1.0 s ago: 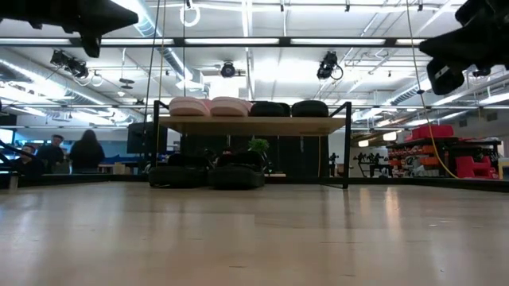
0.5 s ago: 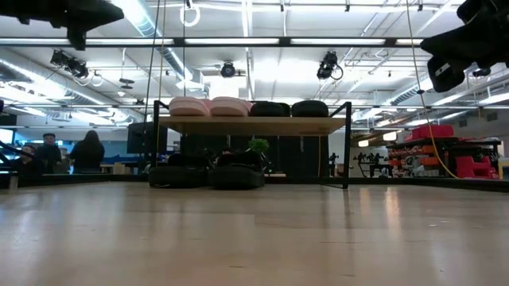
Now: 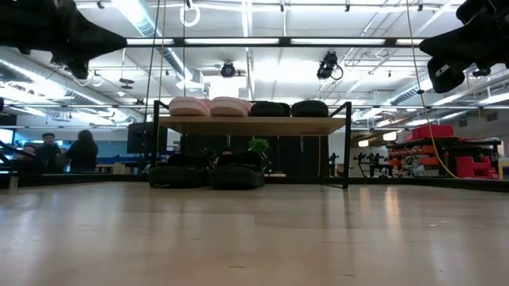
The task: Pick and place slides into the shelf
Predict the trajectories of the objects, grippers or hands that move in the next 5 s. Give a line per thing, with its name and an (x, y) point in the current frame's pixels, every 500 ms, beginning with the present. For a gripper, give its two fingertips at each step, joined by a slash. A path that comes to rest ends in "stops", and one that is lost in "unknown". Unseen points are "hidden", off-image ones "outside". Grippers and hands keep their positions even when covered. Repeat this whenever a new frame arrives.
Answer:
robot's left gripper: (126, 44)/(125, 41) (126, 55)/(125, 53) (123, 74)/(121, 72) (122, 74)/(121, 73) (124, 82)/(123, 81) stops
robot's right gripper: (423, 43)/(421, 45) (423, 46)/(422, 47) (423, 45)/(422, 46) (421, 55)/(420, 56) stops

